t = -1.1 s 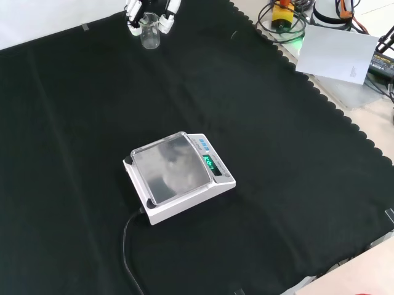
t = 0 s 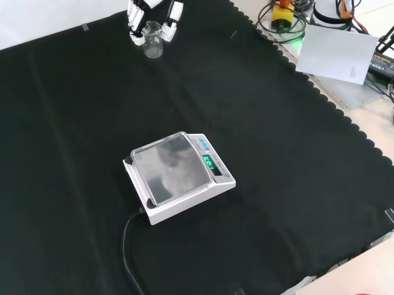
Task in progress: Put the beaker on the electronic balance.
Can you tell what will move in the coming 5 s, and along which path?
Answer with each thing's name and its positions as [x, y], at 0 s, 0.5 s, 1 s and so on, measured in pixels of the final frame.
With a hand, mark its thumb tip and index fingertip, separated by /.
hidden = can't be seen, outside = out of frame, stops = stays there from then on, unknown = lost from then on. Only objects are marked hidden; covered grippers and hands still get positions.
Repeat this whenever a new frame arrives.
clear glass beaker: [153, 39] [156, 60] [160, 89] [166, 109] [167, 122] [175, 137] [176, 148] [168, 153] [165, 153] [166, 153] [170, 151]
white five-fingered robot hand: [164, 37]/[142, 42] [168, 57]/[145, 64] [173, 85]/[150, 95] [179, 103]/[156, 115] [179, 117]/[157, 130] [187, 131]/[164, 144] [188, 141]/[165, 155] [180, 145]/[158, 161] [176, 145]/[154, 161] [178, 145]/[157, 161] [182, 145]/[160, 161]

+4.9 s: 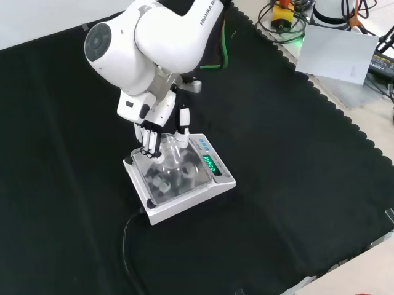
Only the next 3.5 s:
white five-fingered robot hand: [182, 144]/[160, 160] [186, 146]/[160, 163] [190, 147]/[158, 165] [193, 145]/[154, 164] [196, 144]/[149, 164] [195, 131]/[146, 147] [192, 101]/[151, 113] [179, 65]/[165, 70]

